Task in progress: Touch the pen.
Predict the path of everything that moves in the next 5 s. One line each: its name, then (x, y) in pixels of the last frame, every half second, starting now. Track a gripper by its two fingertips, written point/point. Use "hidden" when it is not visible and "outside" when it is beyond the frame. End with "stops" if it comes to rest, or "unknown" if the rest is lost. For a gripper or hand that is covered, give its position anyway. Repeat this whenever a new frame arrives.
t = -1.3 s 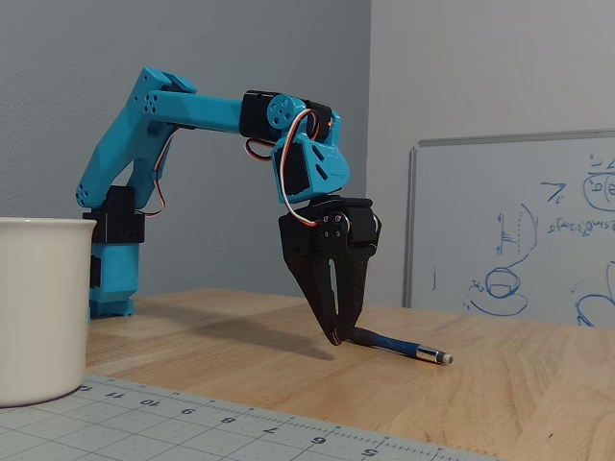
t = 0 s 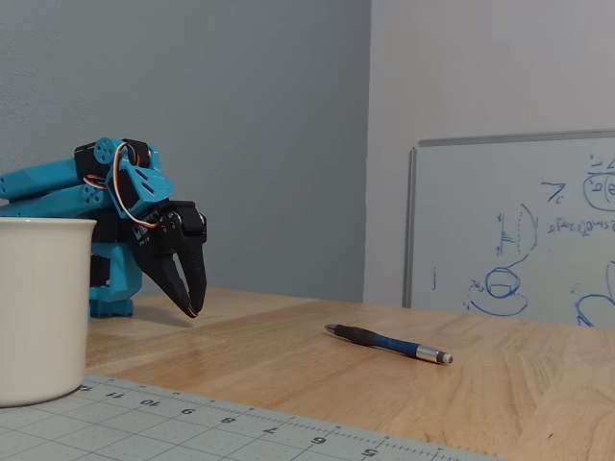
black robot gripper: (193, 317)/(198, 311) (257, 262)/(259, 255) (298, 206)/(301, 199) (338, 255)/(343, 249) (351, 294)/(357, 287) (345, 324)/(351, 319) (358, 327)/(364, 321) (361, 327)/(367, 321) stops

